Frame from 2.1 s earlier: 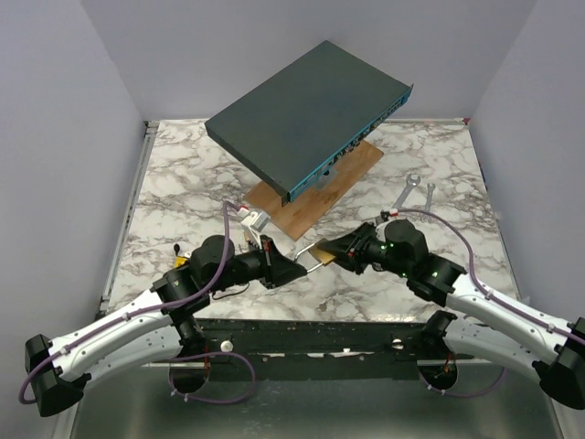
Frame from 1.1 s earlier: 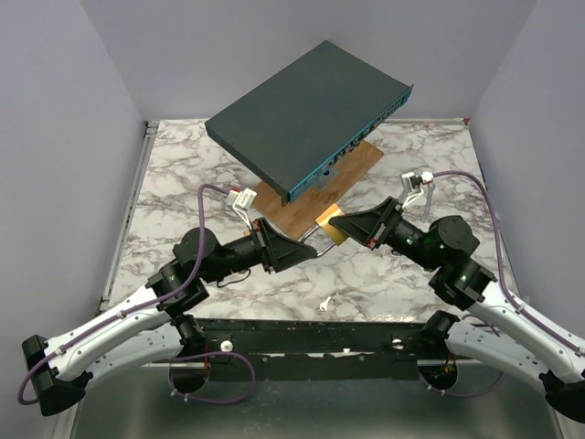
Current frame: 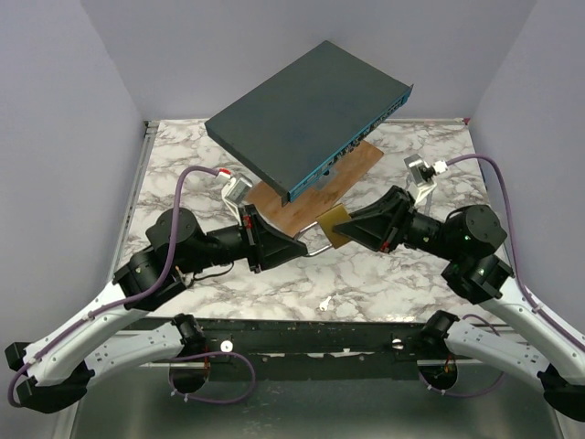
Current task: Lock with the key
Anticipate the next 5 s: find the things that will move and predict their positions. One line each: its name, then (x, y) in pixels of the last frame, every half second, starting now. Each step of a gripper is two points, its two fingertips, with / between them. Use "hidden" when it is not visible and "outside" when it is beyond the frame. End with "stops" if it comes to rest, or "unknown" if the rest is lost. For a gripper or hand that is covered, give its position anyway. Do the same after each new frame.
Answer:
large brass padlock: (328, 230) (325, 240) (322, 250) (317, 257) (312, 270) (308, 274) (306, 268) (304, 263) (302, 257) (301, 247) (299, 239)
robot's left gripper: (306, 246)/(307, 247) (304, 253)/(304, 254) (302, 263)/(302, 264) (301, 268)/(301, 269) (298, 285)/(299, 286) (298, 288)/(298, 289) (299, 261)/(299, 262) (304, 243)/(304, 244) (296, 239)/(296, 240) (293, 226)/(293, 226) (291, 224)/(291, 225)
robot's right gripper: (333, 226)/(333, 222) (332, 240)/(331, 236) (330, 252)/(329, 248) (325, 258)/(324, 254) (319, 274)/(318, 270) (314, 274)/(314, 270) (316, 256)/(315, 251) (312, 280)/(311, 276) (309, 269)/(308, 265) (308, 251)/(307, 247) (302, 248)/(301, 245)

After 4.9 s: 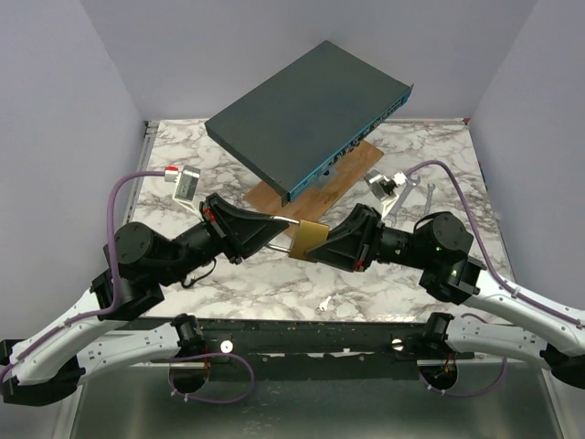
large brass padlock: (300, 239) (293, 237) (290, 235) (288, 232) (288, 237) (288, 242) (289, 244) (290, 246) (285, 253) (279, 262) (297, 249)
robot's left gripper: (292, 224)/(292, 225) (291, 226)/(291, 226) (291, 224)/(291, 225) (291, 223)/(292, 224) (304, 230)/(305, 231) (305, 230)/(305, 231) (305, 225)/(306, 226) (306, 218)/(306, 219) (309, 254)/(310, 255) (302, 240)/(303, 241) (323, 205)/(324, 206)
robot's right gripper: (303, 248)/(302, 245) (296, 247)/(295, 244) (293, 245)/(293, 242) (289, 246)/(289, 243) (287, 265)/(288, 262) (288, 263)/(289, 258) (282, 255)/(282, 249) (271, 235)/(270, 230) (317, 224)/(310, 194) (318, 246)/(318, 230) (326, 225)/(305, 246)

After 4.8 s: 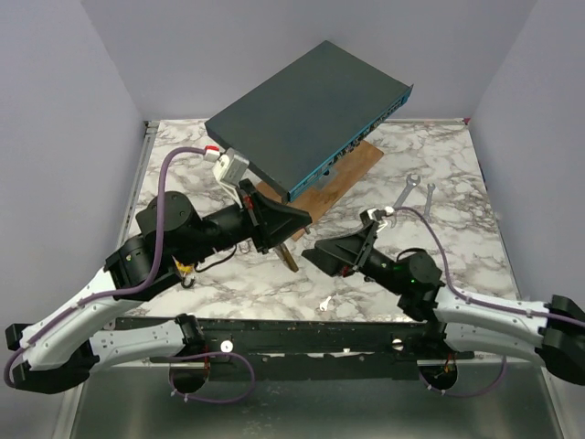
large brass padlock: (286, 252) (314, 245) (342, 237) (348, 241) (349, 237) (348, 232) (347, 228) (347, 226) (349, 226) (352, 228) (354, 239)
robot's left gripper: (310, 216)/(311, 217) (347, 206)/(348, 207) (375, 204)/(376, 206) (379, 208)/(380, 209) (370, 212)/(371, 213) (359, 202)/(359, 203) (354, 196)/(354, 196) (352, 196)/(353, 196) (352, 197)/(353, 197) (352, 196)/(353, 196) (327, 229)/(331, 235)
robot's right gripper: (316, 241)/(303, 250) (356, 204)/(325, 232) (351, 216)/(329, 247) (343, 215)/(324, 241) (348, 221)/(336, 237) (353, 216)/(344, 226) (355, 214)/(348, 222) (355, 214)/(350, 220) (356, 216)/(352, 219) (355, 216)/(354, 216) (366, 232)/(366, 230)

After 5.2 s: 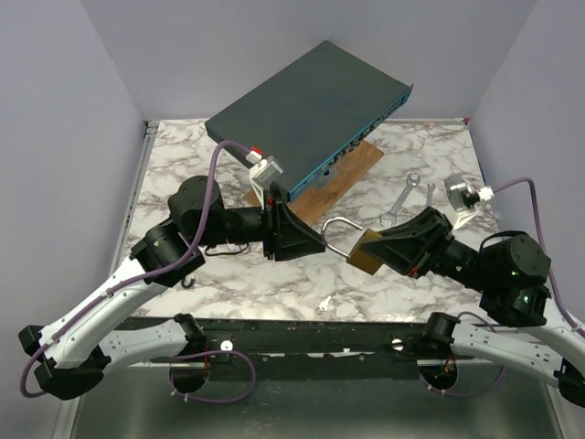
large brass padlock: (355, 245) (346, 253) (337, 261) (332, 264) (329, 265) (328, 266) (329, 268) (328, 275) (327, 276) (323, 263) (319, 252)
robot's left gripper: (322, 239)/(325, 246) (308, 261)/(308, 269) (307, 254)/(307, 262) (304, 257)/(304, 260) (299, 259)/(299, 261) (301, 262)/(301, 263) (304, 261)/(304, 262) (305, 269)/(305, 270) (306, 285)/(305, 286) (304, 262)/(304, 262) (302, 254)/(302, 255)
robot's right gripper: (360, 239)/(359, 236) (347, 252)/(347, 248) (338, 259)/(338, 255) (332, 259)/(333, 255) (329, 260)/(329, 256) (327, 263)/(327, 259) (325, 263)/(325, 258) (322, 266)/(321, 261) (318, 273)/(316, 269) (314, 255)/(314, 251) (307, 245)/(309, 242)

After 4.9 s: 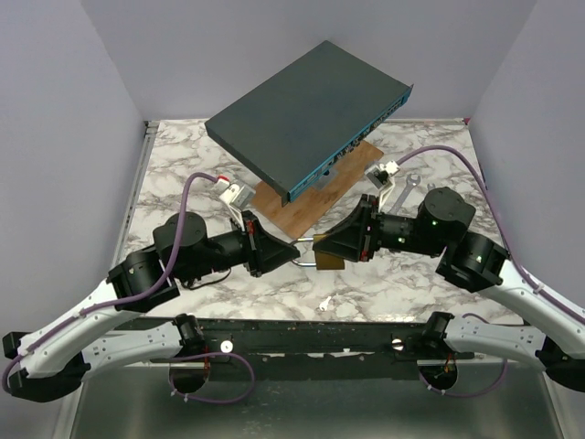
large brass padlock: (320, 252) (317, 248) (320, 240) (318, 232) (320, 230) (325, 228) (329, 228) (332, 227) (334, 226) (333, 231) (326, 260)
robot's left gripper: (302, 253)/(303, 254) (297, 251)/(298, 252) (301, 248)/(301, 249) (297, 238)/(298, 239) (301, 235)/(301, 236) (307, 232)/(307, 233) (314, 232)/(314, 232) (317, 232)/(317, 233) (327, 240)/(327, 240) (323, 233)/(323, 234) (315, 253)/(316, 254)
robot's right gripper: (309, 246)/(311, 244) (302, 237)/(303, 233) (303, 223)/(303, 219) (300, 216)/(300, 213) (304, 211)/(303, 208) (309, 207)/(308, 203) (315, 206)/(314, 202) (316, 206)/(315, 202) (317, 206)/(316, 202) (316, 202)/(316, 199) (317, 228)/(344, 225)

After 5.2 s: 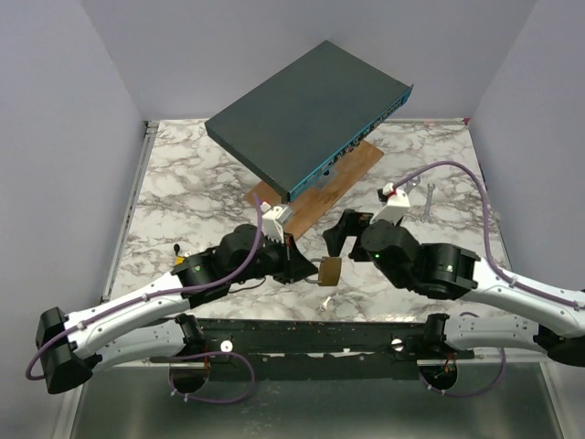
large brass padlock: (324, 272) (309, 264) (297, 258) (296, 258) (304, 259) (337, 257) (356, 257) (350, 258) (345, 261) stops
small silver key: (325, 303) hidden hidden hidden hidden hidden hidden hidden (334, 262) stops
robot's left gripper: (316, 269)/(317, 269) (298, 263)/(299, 263) (291, 256)/(292, 256) (291, 256)/(292, 256) (298, 257)/(299, 257) (334, 257)/(335, 257) (351, 249)/(353, 248) (342, 254)/(351, 249) (315, 265)/(334, 258) (280, 254)/(299, 244) (240, 244)/(258, 232)
robot's right gripper: (326, 232)/(359, 233) (329, 293)/(344, 292) (310, 315)/(323, 310) (316, 309)/(325, 306) (328, 289)/(329, 289) (365, 250)/(366, 250) (367, 243)/(367, 243) (356, 245)/(356, 245) (343, 253)/(343, 253) (336, 251)/(345, 253) (337, 245)/(346, 248)

